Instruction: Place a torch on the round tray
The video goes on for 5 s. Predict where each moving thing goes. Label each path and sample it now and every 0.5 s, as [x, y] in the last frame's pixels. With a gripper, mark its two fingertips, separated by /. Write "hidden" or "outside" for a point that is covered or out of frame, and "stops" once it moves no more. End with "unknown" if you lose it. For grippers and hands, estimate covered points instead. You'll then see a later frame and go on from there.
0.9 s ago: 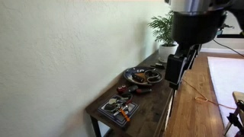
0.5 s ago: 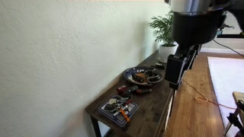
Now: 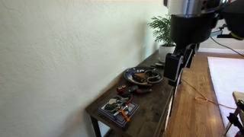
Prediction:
gripper: [185, 67]/[172, 84] [168, 67]/[162, 80] [161, 71]/[159, 85] [162, 73]/[160, 87] [156, 73]/[157, 86] [145, 75]/[149, 87] [143, 76]/[147, 88] [141, 78]/[146, 89] [137, 77]/[143, 87] [133, 79]/[138, 89] [129, 82]/[135, 91]

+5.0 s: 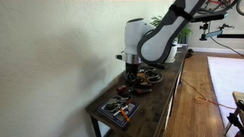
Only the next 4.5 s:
small black torch: [132, 89] [132, 89] [132, 89] [132, 89] [132, 88] [134, 80] [136, 73] [138, 70] [138, 76] [137, 79]
gripper: [129, 82]/[135, 91] [128, 84]/[133, 93] [128, 87]/[135, 95] [129, 90]/[133, 95] [130, 89]/[133, 93] [130, 82]/[133, 86] [135, 70]/[137, 74] [140, 70]/[140, 74] [139, 75]/[139, 79] [137, 73]/[137, 80]

